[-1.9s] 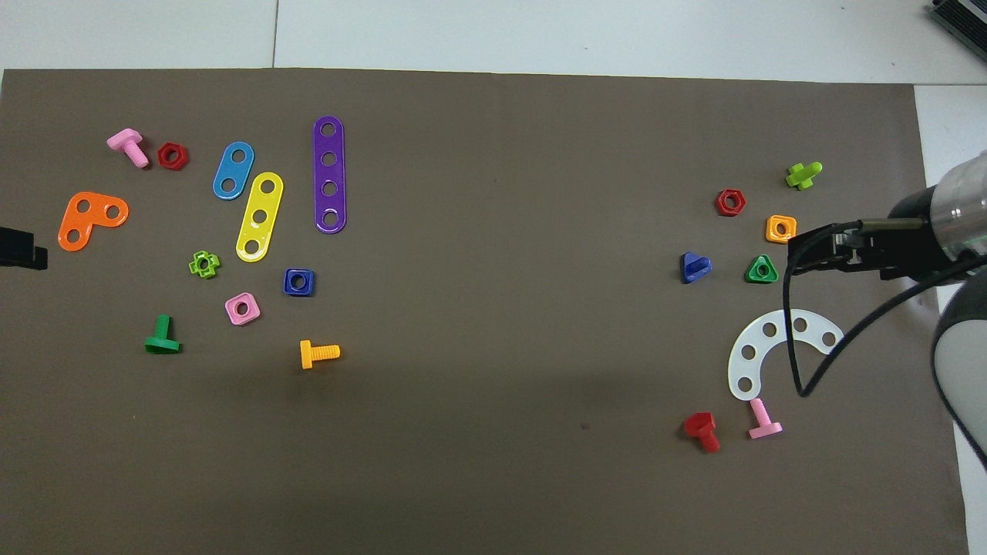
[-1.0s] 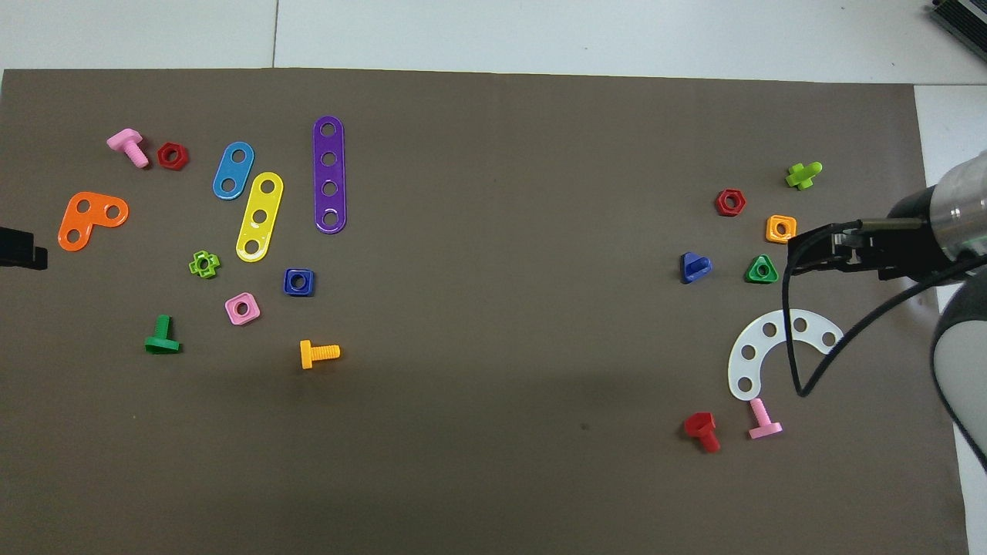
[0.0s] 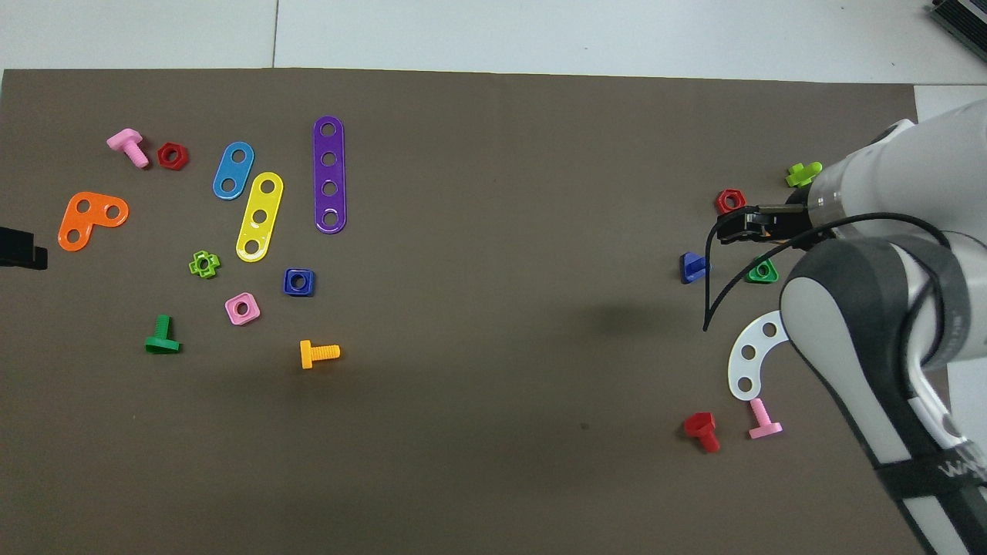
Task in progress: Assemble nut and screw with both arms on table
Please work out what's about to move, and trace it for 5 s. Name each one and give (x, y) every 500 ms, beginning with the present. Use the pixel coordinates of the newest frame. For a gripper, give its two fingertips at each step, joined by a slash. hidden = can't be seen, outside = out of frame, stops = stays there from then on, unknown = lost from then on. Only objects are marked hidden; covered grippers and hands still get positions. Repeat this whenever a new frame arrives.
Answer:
blue triangular-head screw: (696, 267) (696, 267) (696, 267) (696, 267) (697, 268) (693, 267) (634, 273) (580, 279) hidden hidden hidden
robot's left gripper: (33, 257)/outside (33, 257)/outside (33, 257)/outside (33, 257)/outside (33, 257)/outside (35, 257)/outside (68, 250)/outside (238, 231)/(173, 226) (296, 240)/(243, 232) (308, 270)/(264, 259) (315, 271)/(271, 260)
robot's right gripper: (787, 239)/(722, 235) (748, 248)/(693, 247) (732, 256)/(683, 257) (725, 258)/(686, 259) (721, 258)/(688, 259) (706, 260)/(695, 260) (656, 249)/(644, 249) (568, 281)/(557, 280) (518, 287)/(507, 286) (528, 291)/(488, 283) (605, 257)/(545, 241)

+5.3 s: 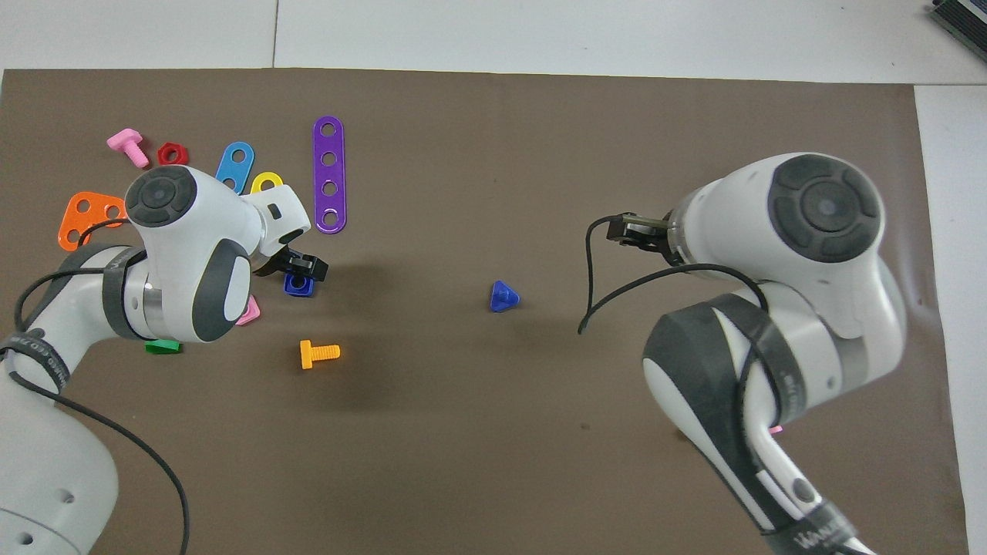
blue square nut: (299, 282) (299, 282) (299, 283) (317, 278) (363, 267) (445, 275) (501, 282) (503, 286) (502, 293) (501, 302) (496, 305)
robot's left gripper: (314, 271)/(270, 260) (318, 279)/(277, 268) (313, 283)/(284, 275) (310, 281)/(285, 275) (385, 263)/(358, 263) (492, 272)/(464, 275) (520, 278)/(492, 281) (514, 280)/(487, 283) (513, 287)/(486, 290) (507, 302)/(481, 304) (516, 294)/(464, 297)
robot's right gripper: (693, 253)/(628, 237) (845, 257)/(768, 245) (931, 247)/(842, 235) (912, 250)/(824, 248) (916, 249)/(828, 247) (927, 243)/(839, 239) (944, 247)/(854, 242) (922, 254)/(837, 249) stops

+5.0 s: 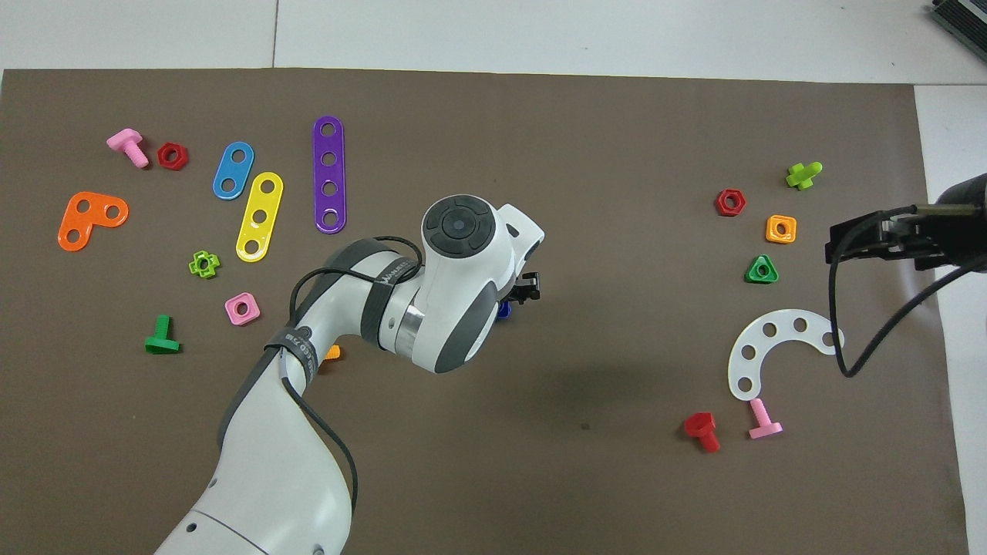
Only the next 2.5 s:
robot's left gripper: (517, 296)/(469, 299) (374, 208)/(312, 220) (133, 252)/(63, 263) (87, 268)/(5, 278) (77, 231)/outside (75, 239)/outside

